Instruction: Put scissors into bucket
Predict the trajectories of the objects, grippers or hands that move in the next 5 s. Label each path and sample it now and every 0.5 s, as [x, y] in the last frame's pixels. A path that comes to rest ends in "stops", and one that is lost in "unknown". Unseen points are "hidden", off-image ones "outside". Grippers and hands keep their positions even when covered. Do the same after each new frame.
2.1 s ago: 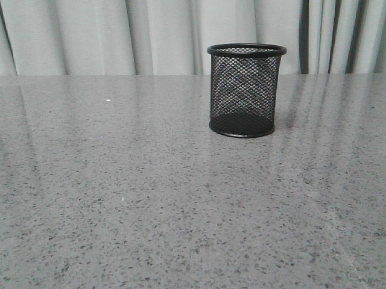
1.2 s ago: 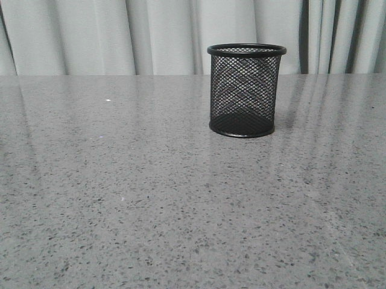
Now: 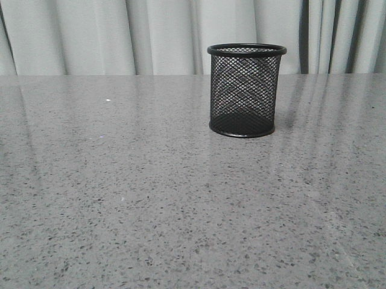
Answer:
grey and orange scissors: hidden hidden hidden hidden hidden hidden hidden hidden hidden [4, 147] [12, 102]

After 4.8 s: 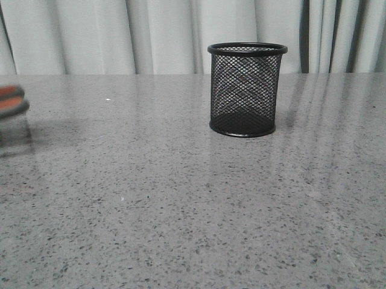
grey and orange scissors: [12, 102] hidden hidden hidden hidden hidden hidden hidden [280, 24] [279, 30] [278, 36]

